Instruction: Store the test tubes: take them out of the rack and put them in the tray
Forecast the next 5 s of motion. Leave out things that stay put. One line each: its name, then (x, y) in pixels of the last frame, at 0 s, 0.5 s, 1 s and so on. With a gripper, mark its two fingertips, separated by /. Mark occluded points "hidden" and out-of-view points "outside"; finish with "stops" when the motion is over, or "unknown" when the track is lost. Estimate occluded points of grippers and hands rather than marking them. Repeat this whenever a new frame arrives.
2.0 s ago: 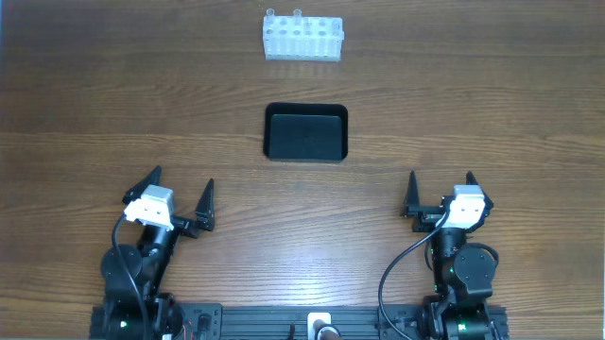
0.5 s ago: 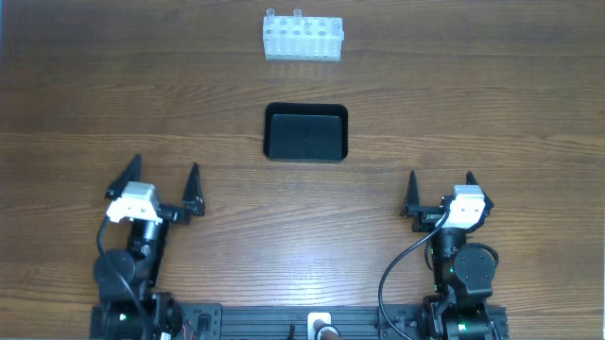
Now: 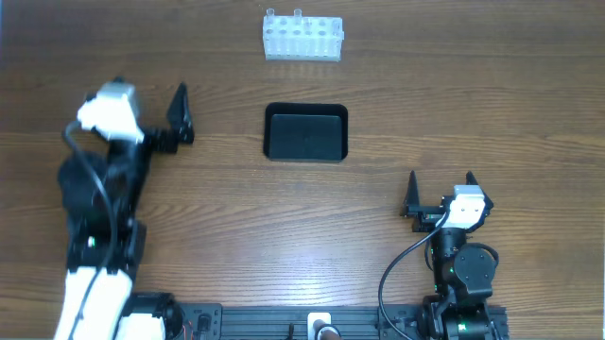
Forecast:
left gripper: (120, 76)/(183, 82) outside outside outside outside (240, 0)/(291, 0) (242, 3)/(290, 3) (245, 3)/(288, 3) (252, 8)/(289, 8) (256, 10)/(286, 10) (261, 11)/(282, 11)

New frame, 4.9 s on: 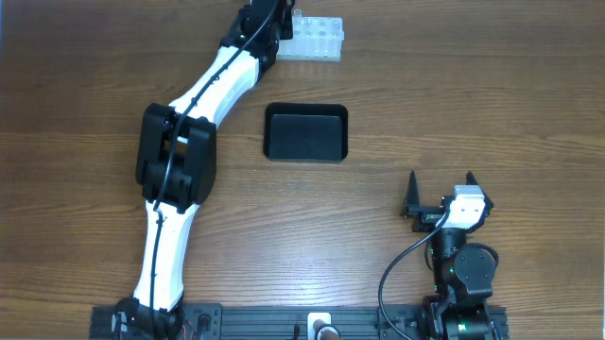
clear test tube: hidden hidden hidden hidden hidden hidden (287, 115) (285, 121) (281, 129) (281, 133) (279, 137)
left gripper: (260, 10)/(283, 10) (266, 11)/(277, 11) (268, 11)/(276, 11) (268, 11)/(276, 11) outside outside (285, 99)/(293, 100) (282, 105)/(290, 106) (279, 113)/(287, 114) (278, 117)/(286, 117) (275, 119)/(291, 121)

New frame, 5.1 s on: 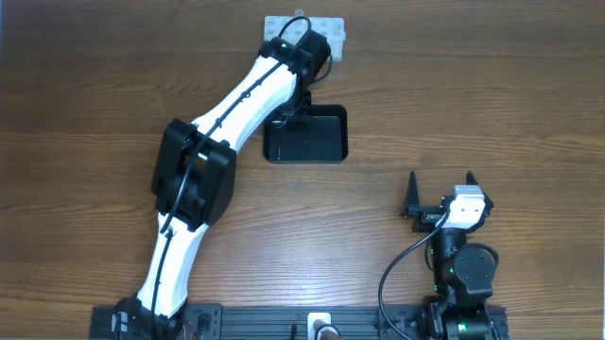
left gripper: (274, 119)/(292, 122) (266, 97)/(287, 100) (258, 26)/(280, 29) (260, 13)/(282, 16) (262, 0)/(285, 3) (279, 6)/(302, 10) (286, 10)/(307, 14) (287, 15)/(307, 19) (289, 15)/(306, 19) stops

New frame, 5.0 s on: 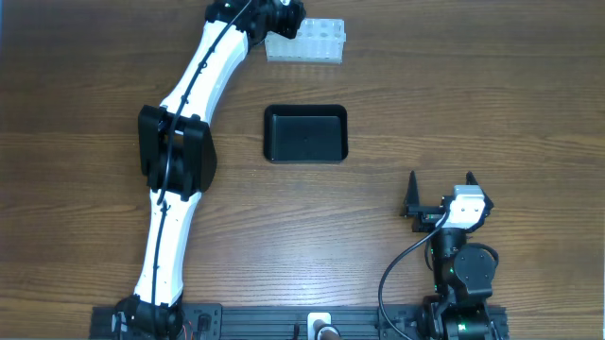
clear test tube: hidden hidden hidden hidden hidden (284, 90) (286, 99) (289, 113) (290, 127) (291, 130) (292, 135)
left gripper: (294, 15)/(302, 18) (295, 17)/(303, 19) (295, 17)/(303, 19) outside outside (281, 71)/(289, 72) (283, 81)/(292, 81) (287, 96)/(295, 97) (287, 109)/(295, 110) (287, 111)/(296, 112) (288, 116)/(297, 117)

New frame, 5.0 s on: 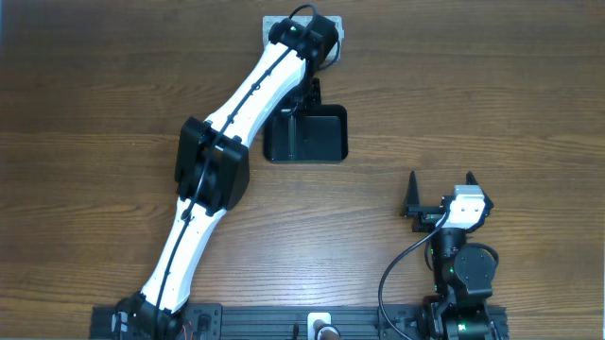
left gripper: (288, 116)/(297, 117) (286, 116)/(298, 117) (280, 99)/(299, 101) (274, 65)/(299, 68) outside (118, 21)/(188, 22) (115, 127)/(183, 134) (130, 153)/(192, 162) (137, 157)/(197, 167) (141, 162)/(199, 171) (143, 164)/(200, 174)

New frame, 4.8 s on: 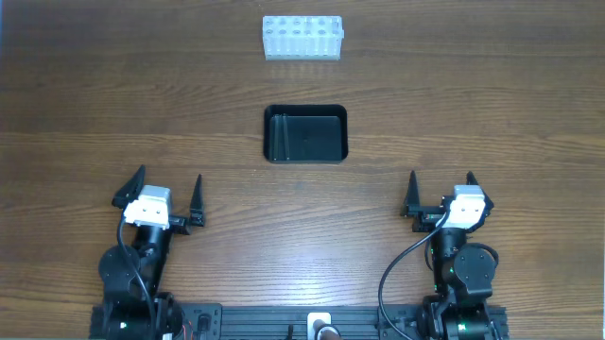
right gripper: (412, 171)/(470, 171) (413, 170)/(471, 170) (414, 169)/(472, 170) (419, 163)/(478, 165) (420, 137)/(480, 139) (370, 69)/(440, 70) (288, 52)/(356, 40) (261, 35)/(325, 25) (266, 27)/(327, 23) (273, 25)/(332, 23) (278, 25)/(332, 24)

